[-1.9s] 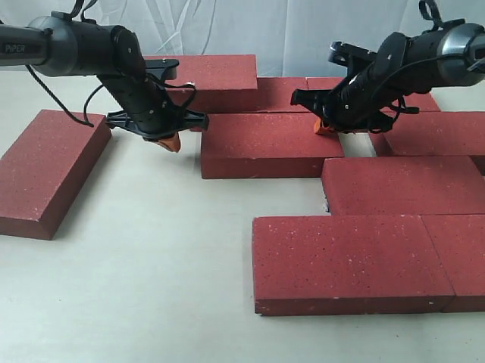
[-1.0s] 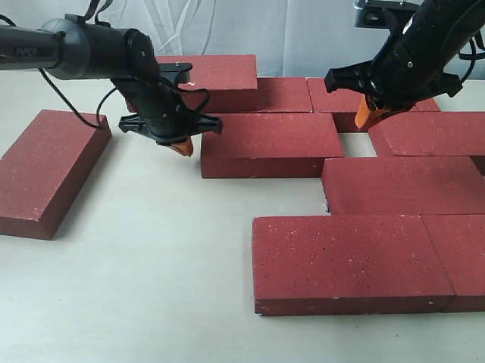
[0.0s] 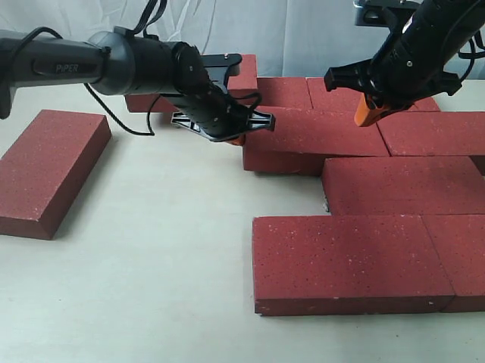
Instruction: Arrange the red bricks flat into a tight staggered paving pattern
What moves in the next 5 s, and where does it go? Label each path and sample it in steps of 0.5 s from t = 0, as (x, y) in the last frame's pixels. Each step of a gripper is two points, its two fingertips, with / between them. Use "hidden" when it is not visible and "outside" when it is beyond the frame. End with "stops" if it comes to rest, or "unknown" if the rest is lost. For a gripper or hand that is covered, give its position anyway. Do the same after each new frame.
robot's left gripper: (247, 143)/(248, 143) (249, 149)/(250, 149) (214, 161)/(214, 161) (197, 142)/(197, 143) (166, 89)/(166, 89) (121, 69)/(121, 69) (105, 65)/(105, 65) (110, 66)/(111, 66) (118, 79)/(118, 79) (126, 91)/(127, 91) (120, 80)/(121, 80)
robot's right gripper: (358, 122)/(358, 122) (358, 121)/(358, 121) (357, 121)/(357, 121) (357, 120)/(357, 120) (357, 119)/(357, 119) (344, 104)/(344, 104) (312, 85)/(312, 85) (289, 78)/(289, 78) (273, 76)/(273, 76) (260, 90)/(260, 90) (256, 83)/(256, 83)

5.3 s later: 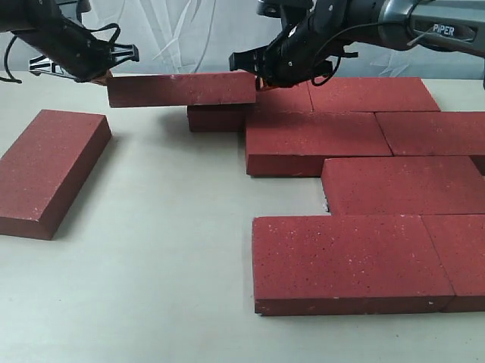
red brick with white chip: (182, 89) (183, 119) (175, 123) (161, 129) (161, 129) (162, 134) (163, 139) (164, 143) stops
robot's left gripper: (113, 81)/(113, 81) (95, 116)/(96, 116) (87, 105)/(88, 105) (88, 101)/(89, 101) (89, 98)/(89, 97) (90, 95)/(90, 95) (89, 101)/(89, 101) (103, 124)/(103, 124) (126, 102)/(126, 102) (139, 117)/(140, 117) (147, 107)/(147, 107)
robot's right gripper: (257, 88)/(257, 88) (264, 100)/(264, 100) (255, 117)/(255, 117) (205, 158)/(205, 158) (234, 77)/(234, 77) (226, 105)/(226, 105) (235, 109)/(235, 109) (282, 124)/(282, 124) (348, 130)/(348, 130) (348, 127)/(348, 127) (347, 121)/(347, 121)

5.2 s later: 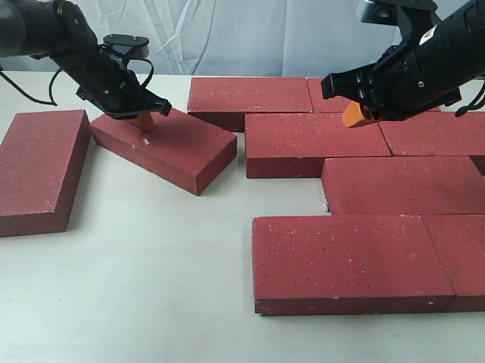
red brick with white chip: (164, 143) (158, 158) (159, 174) (166, 177) (175, 172) (176, 172) (176, 172) (176, 172) (176, 172) (175, 175) (170, 190)
robot's left gripper: (151, 126)/(151, 126) (143, 143)/(143, 143) (144, 161)/(145, 161) (158, 164)/(158, 164) (164, 153)/(164, 153) (163, 132)/(163, 132) (172, 141)/(172, 141) (178, 193)/(178, 193) (176, 221)/(176, 222) (200, 215)/(200, 216) (232, 219)/(233, 220)

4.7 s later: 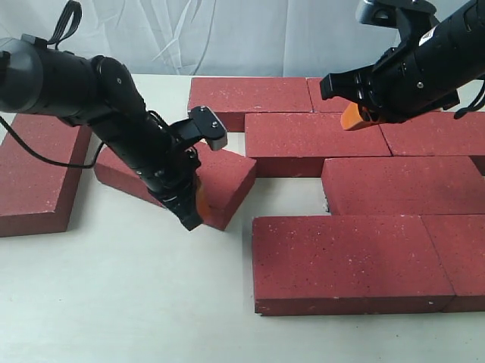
red brick with white chip: (175, 177) (168, 194) (168, 194) (168, 194) (168, 194) (168, 194) (168, 194) (168, 194) (172, 195) (189, 195) (212, 196)
robot's left gripper: (207, 215)/(207, 215) (258, 224)/(258, 224) (237, 190)/(238, 190) (131, 149)/(132, 149) (84, 164)/(85, 164) (72, 181)/(73, 181) (79, 186)/(79, 186) (80, 190)/(80, 190) (92, 208)/(92, 208) (108, 209)/(108, 209) (133, 213)/(133, 213)

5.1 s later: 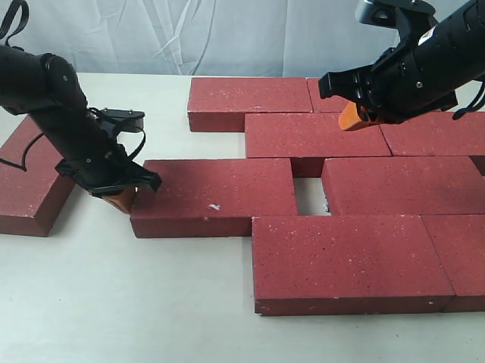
red brick with white chip: (216, 197) (231, 197) (246, 197) (255, 197) stops
robot's left gripper: (134, 211)/(135, 211) (151, 214)/(151, 214) (163, 211)/(163, 211) (176, 214)/(177, 214) (164, 212)/(164, 212) (142, 178)/(142, 178) (157, 197)/(157, 198) (167, 207)/(167, 207) (175, 206)/(175, 206) (157, 206)/(157, 207) (104, 158)/(104, 158)

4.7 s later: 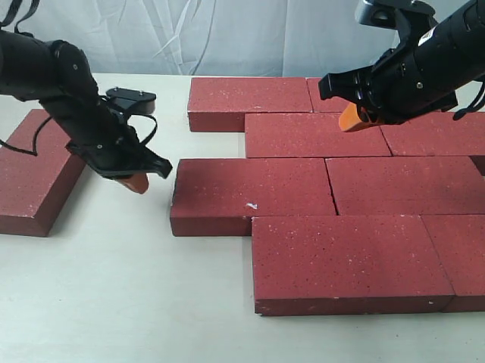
plain red brick: (35, 169) (35, 169) (44, 169) (59, 171) (64, 178) (64, 178) (64, 178) (64, 178) (64, 178) (64, 178) (78, 191)
robot's left gripper: (147, 192)/(147, 192) (50, 143)/(50, 143) (31, 160)/(31, 160) (60, 161)/(60, 161) (56, 159)/(57, 159) (48, 114)/(48, 114) (66, 115)/(67, 115) (88, 139)/(88, 139) (101, 124)/(101, 124) (78, 138)/(78, 138) (113, 159)/(113, 159)

